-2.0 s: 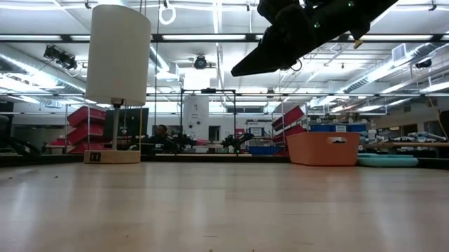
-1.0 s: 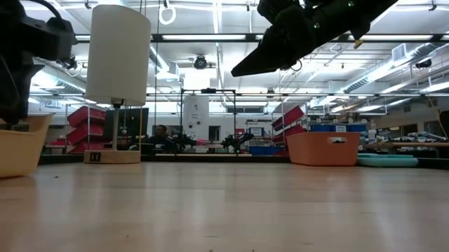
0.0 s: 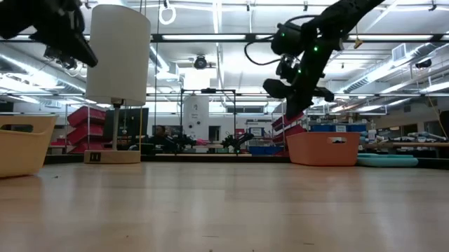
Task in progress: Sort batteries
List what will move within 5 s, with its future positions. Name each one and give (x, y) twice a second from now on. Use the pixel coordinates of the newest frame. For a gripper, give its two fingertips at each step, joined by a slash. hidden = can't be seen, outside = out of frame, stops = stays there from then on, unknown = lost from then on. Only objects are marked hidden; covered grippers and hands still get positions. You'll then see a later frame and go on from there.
orange plastic basket: (323, 148) (323, 148) (319, 148) (294, 147) (272, 146) (266, 144) (266, 144) (244, 143) (215, 142) (210, 141) (190, 141)
robot's left gripper: (95, 66)/(94, 68) (99, 50)/(99, 51) (102, 44)/(102, 46) (105, 41)/(105, 42) (107, 39)/(107, 40) (112, 33)/(112, 34) (114, 30)/(115, 30) (114, 31)/(114, 31) (116, 29)/(116, 29) outside outside
robot's right gripper: (287, 119)/(287, 119) (306, 130)/(306, 130) (300, 151)/(300, 151) (270, 147)/(270, 147) (249, 137)/(249, 137) (267, 117)/(267, 117) (313, 145)/(313, 145) (281, 156)/(281, 156) (253, 138)/(253, 138) (261, 147)/(261, 147) (252, 168)/(252, 168)

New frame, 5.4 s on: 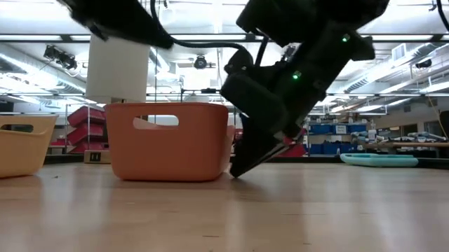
orange plastic basket: (170, 141) (168, 142) (166, 142) (168, 141) (165, 140) (149, 139) (125, 137) (101, 135) (82, 134) (63, 133) (53, 133)
robot's left gripper: (171, 44)/(172, 44) (147, 102)/(147, 102) (131, 110)/(131, 110) (128, 115)/(128, 115) (129, 117)/(129, 117) (123, 106)/(123, 105) (50, 89)/(50, 89) (59, 49)/(59, 49) outside outside outside
robot's right gripper: (232, 177)/(232, 177) (259, 157)/(259, 157) (253, 154)/(253, 154) (252, 154)/(252, 154) (248, 150)/(248, 150) (246, 149)/(246, 149) (240, 146)/(240, 146) (212, 161)/(212, 161) (185, 156)/(185, 156) (171, 150)/(171, 150) (163, 143)/(163, 143)

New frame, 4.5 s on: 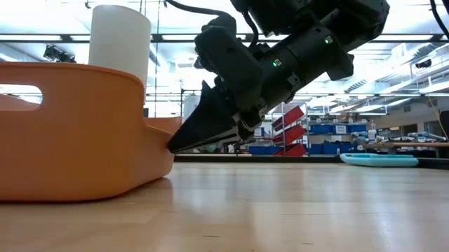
orange plastic basket: (63, 133) (53, 133) (51, 133) (49, 133) (48, 134) (52, 134) (42, 130) (43, 133) (44, 134) (44, 134) (38, 133)
robot's right gripper: (171, 150)/(171, 150) (163, 143)/(163, 143) (155, 130)/(155, 130) (169, 145)/(169, 145) (162, 154)/(162, 154) (157, 146)/(157, 146) (153, 138)/(153, 138) (154, 140)/(154, 140) (158, 146)/(158, 146) stops

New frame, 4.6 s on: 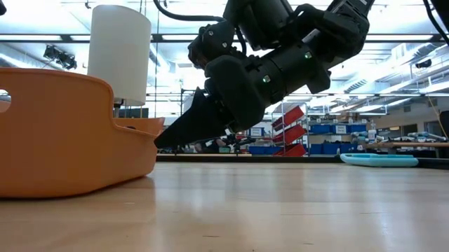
orange plastic basket: (44, 134) (37, 133) (31, 133) stops
robot's left gripper: outside outside outside outside outside (128, 12)/(128, 12) outside (122, 16)/(122, 16) outside outside (110, 37)/(110, 37)
robot's right gripper: (157, 145)/(157, 145) (156, 143)/(156, 143) (155, 142)/(155, 142) (173, 123)/(173, 123) (178, 34)/(178, 34) outside (225, 20)/(225, 20) (221, 28)/(221, 28) outside outside (328, 5)/(328, 5)

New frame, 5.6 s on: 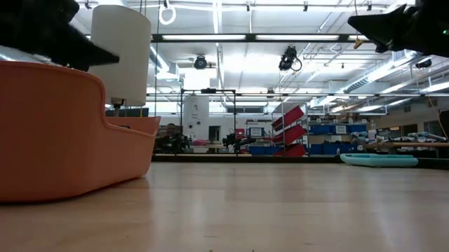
robot's left gripper: (118, 60)/(118, 60) (100, 49)/(100, 49) (102, 54)/(102, 54) (109, 68)/(110, 68) (100, 97)/(100, 97) (101, 102)/(101, 102) (103, 104)/(103, 104) (104, 96)/(104, 97) (108, 99)/(109, 99) (111, 102)/(111, 102) (111, 103)/(111, 103)
robot's right gripper: (347, 23)/(347, 23) (351, 17)/(351, 17) (351, 16)/(351, 16) (350, 16)/(350, 16) (352, 12)/(352, 12) outside (352, 65)/(352, 65) (348, 59)/(348, 59) (348, 63)/(348, 63) stops

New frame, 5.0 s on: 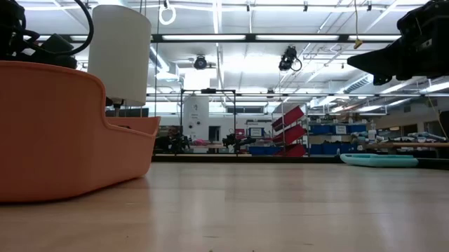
robot's left gripper: (111, 103)/(111, 103) (111, 103)/(111, 102) (121, 90)/(122, 90) (122, 63)/(122, 62) (123, 68)/(123, 68) stops

